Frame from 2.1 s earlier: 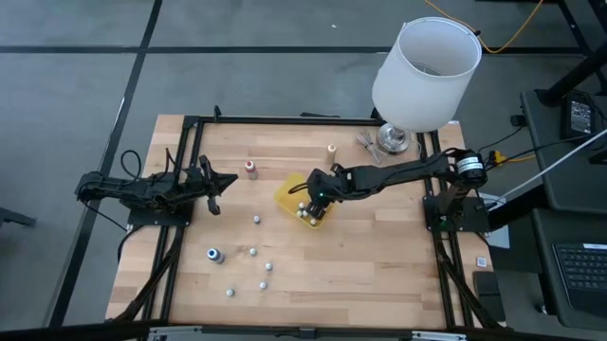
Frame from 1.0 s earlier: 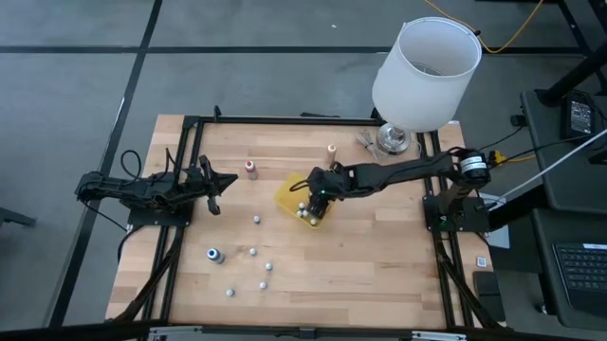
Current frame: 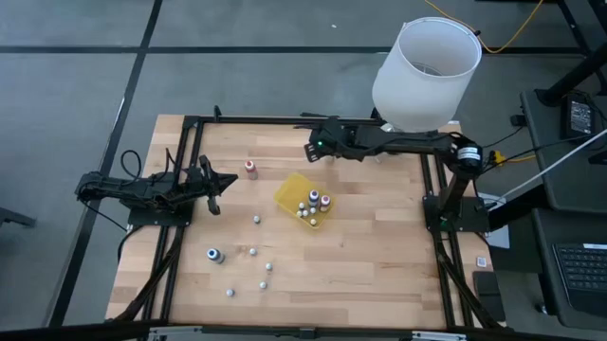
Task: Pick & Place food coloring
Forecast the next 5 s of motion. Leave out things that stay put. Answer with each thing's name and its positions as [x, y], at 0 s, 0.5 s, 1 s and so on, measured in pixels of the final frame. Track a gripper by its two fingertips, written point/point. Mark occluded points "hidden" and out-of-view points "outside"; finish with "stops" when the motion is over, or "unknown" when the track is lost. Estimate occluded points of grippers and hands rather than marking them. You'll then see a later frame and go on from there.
robot's right gripper: [318, 145]/[331, 140] [324, 143]/[338, 141] [329, 149]/[342, 147] [326, 152]/[339, 149] [327, 152]/[336, 150] [323, 152]/[330, 149] [308, 153]/[315, 148] [300, 173]/[308, 167] [298, 187]/[305, 181] [298, 192]/[305, 186] [300, 192]/[307, 187]

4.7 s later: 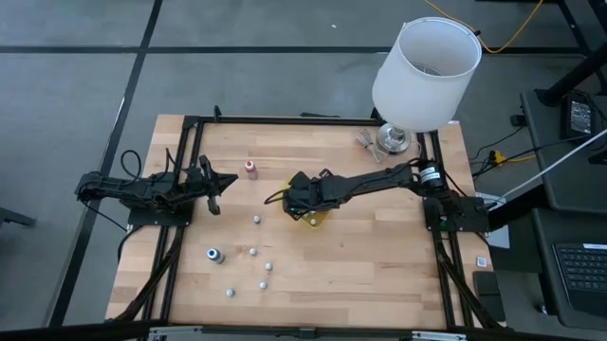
robot's right gripper: [301, 194]/[308, 188] [301, 192]/[307, 186] [298, 192]/[310, 181] [289, 184]/[301, 171] [305, 181]/[315, 166] [337, 183]/[344, 163] [360, 190]/[366, 171] [369, 182]/[378, 166] [377, 171]/[388, 157] [380, 169]/[391, 153] [383, 166]/[394, 150]

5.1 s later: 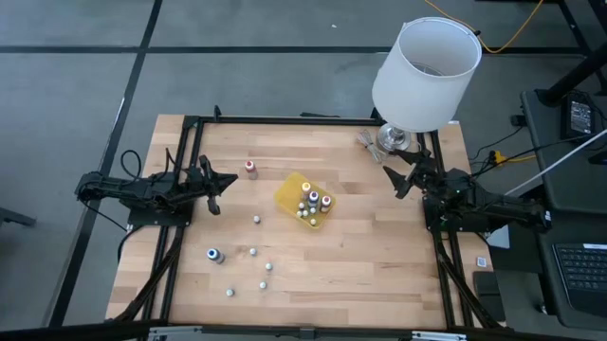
robot's left gripper: [237, 175]/[237, 176] [237, 175]/[237, 176] [237, 175]/[237, 175] [237, 175]/[237, 175] [237, 175]/[237, 175] [237, 177]/[237, 177] [234, 172]/[235, 173] [232, 156]/[236, 168] [235, 131]/[251, 144] [242, 140]/[259, 149] [241, 151]/[256, 161]

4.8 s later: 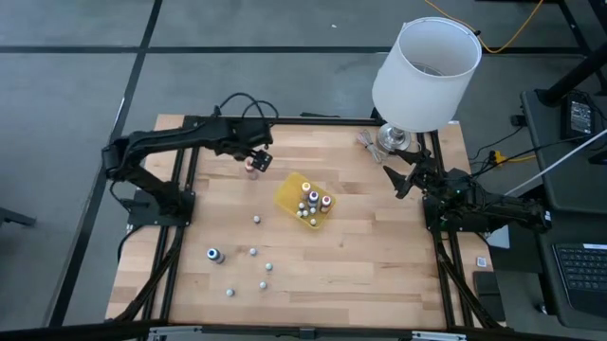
red food coloring bottle: [251, 170] [251, 170] [251, 170] [251, 170] [251, 170] [251, 170] [254, 165] hidden hidden hidden [292, 183]
robot's left gripper: [242, 149]/[258, 158] [242, 159]/[257, 170] [245, 160]/[259, 172] [246, 161]/[260, 172] [246, 163]/[256, 170] [247, 165]/[252, 169] [251, 160]/[256, 163] [267, 152]/[271, 156] [280, 160]/[284, 165] [290, 162]/[291, 168] [294, 172]/[293, 179]

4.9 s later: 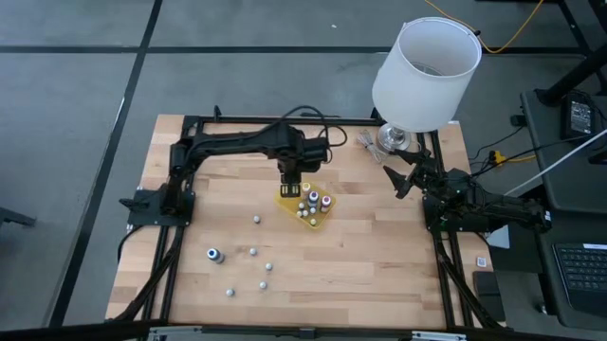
robot's left gripper: [293, 172]/[293, 178] [293, 177]/[293, 183] [295, 180]/[295, 186] [295, 179]/[295, 186] [295, 175]/[295, 187] [291, 164]/[295, 180] [262, 165]/[269, 179] [235, 196]/[242, 212] [221, 221]/[229, 237] [210, 242]/[218, 257] [213, 250]/[222, 265]

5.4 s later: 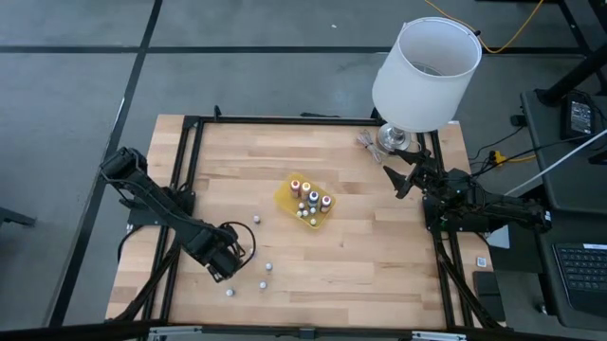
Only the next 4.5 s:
robot's left gripper: [210, 248]/[218, 263] [212, 249]/[218, 260] [213, 252]/[216, 258] [222, 228]/[225, 234] [246, 198]/[248, 204] [274, 188]/[276, 195] [280, 187]/[282, 194] [285, 185]/[286, 192] stops

